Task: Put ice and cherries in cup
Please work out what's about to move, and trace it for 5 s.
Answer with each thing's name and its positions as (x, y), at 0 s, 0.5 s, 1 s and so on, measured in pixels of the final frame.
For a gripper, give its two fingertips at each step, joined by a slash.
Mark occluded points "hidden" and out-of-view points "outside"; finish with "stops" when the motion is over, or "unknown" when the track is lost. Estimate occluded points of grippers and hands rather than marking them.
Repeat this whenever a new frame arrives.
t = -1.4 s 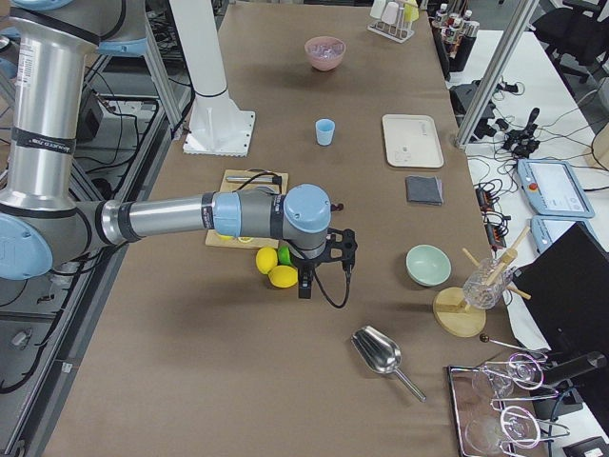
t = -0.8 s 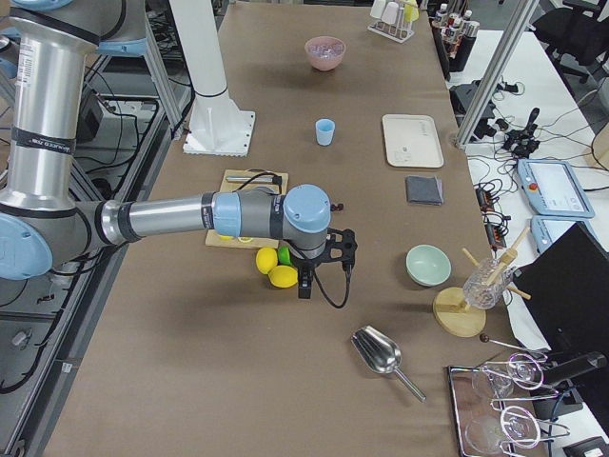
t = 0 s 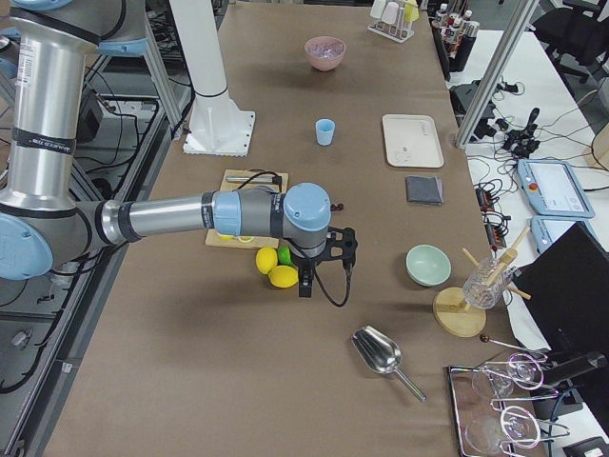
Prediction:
robot's left gripper: outside/(333, 2) outside/(333, 2) outside/(333, 2) outside/(333, 2) outside/(333, 2) outside/(334, 3) outside/(338, 2) (345, 1)/(338, 10) (342, 20)/(335, 27) (334, 42)/(326, 50) (332, 52)/(324, 59)

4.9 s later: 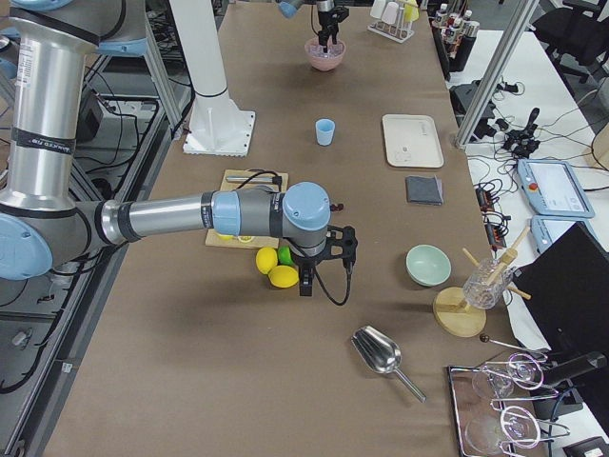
robot's left gripper: (331, 50)/(323, 57) (334, 54)/(325, 62) (334, 55)/(325, 63) (335, 56)/(327, 64) (334, 56)/(326, 64) (333, 56)/(325, 64) (332, 57)/(324, 65) (330, 57)/(322, 65) (328, 60)/(323, 65) stops

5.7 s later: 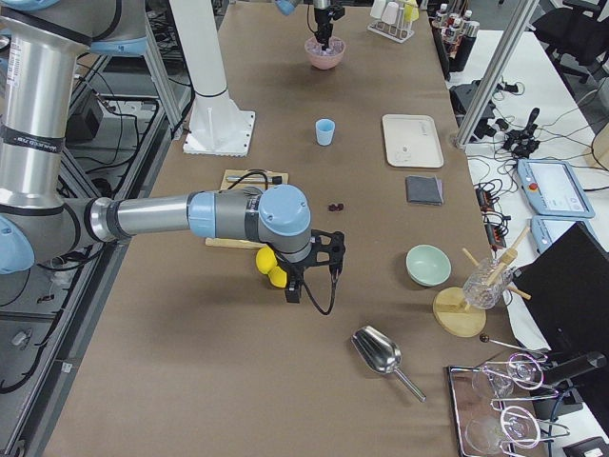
clear ice cube: (325, 49) (338, 47) (350, 45) (346, 64) (335, 90) (323, 116) (324, 118) hidden hidden hidden hidden
robot's left gripper: (324, 54)/(321, 56) (333, 43)/(331, 45) (348, 46)/(345, 47) (345, 65)/(343, 66) (330, 99)/(328, 100) (319, 118)/(317, 119) (320, 120)/(318, 121) (324, 115)/(319, 119) (329, 87)/(323, 95) (329, 46)/(326, 56) (327, 32)/(323, 42)

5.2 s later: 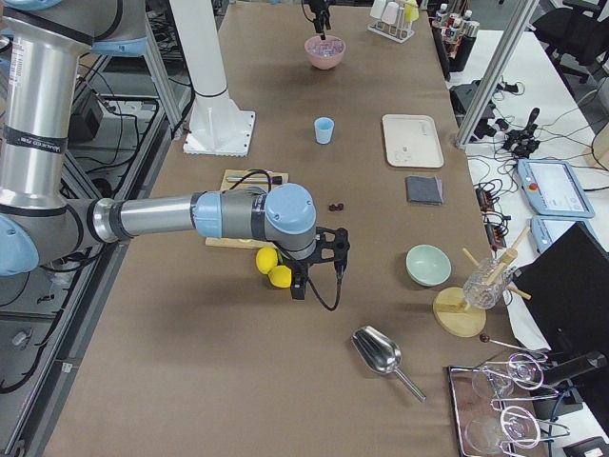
robot's left gripper: (326, 35)/(321, 44) (323, 39)/(316, 48) (322, 42)/(313, 51) (319, 47)/(309, 55) (316, 47)/(306, 54) (313, 44)/(304, 52) (313, 45)/(305, 52) (313, 45)/(305, 53) (312, 48)/(305, 54) stops

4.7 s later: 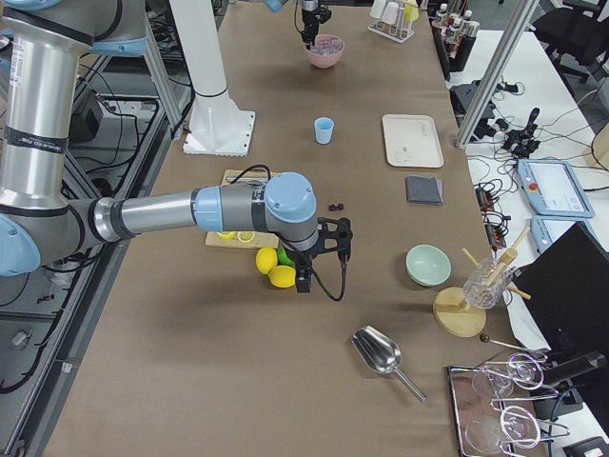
robot's left gripper: (310, 51)/(305, 54) (309, 51)/(306, 54) (310, 50)/(307, 52) (326, 48)/(323, 50) (342, 63)/(340, 64) (335, 101)/(333, 103) (336, 120)/(334, 122) (326, 126)/(324, 128) (324, 127)/(322, 129) (324, 114)/(318, 120) (330, 75)/(323, 83)

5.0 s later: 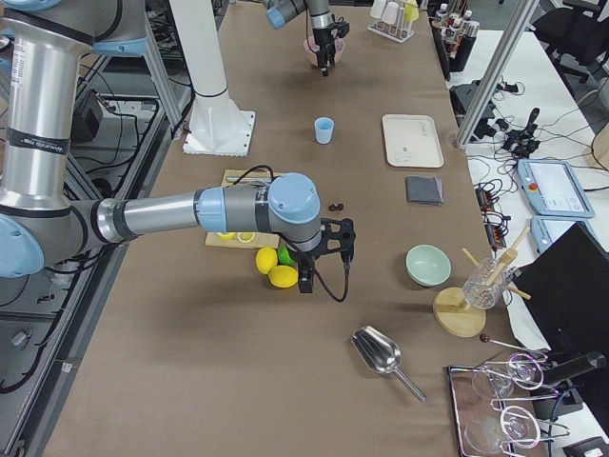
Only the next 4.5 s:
robot's left gripper: (330, 74)/(323, 82) (323, 41)/(314, 50) (317, 39)/(307, 46) (314, 45)/(303, 51) (310, 48)/(303, 52) (310, 50)/(304, 53) (313, 47)/(306, 51) (322, 47)/(316, 50) stops

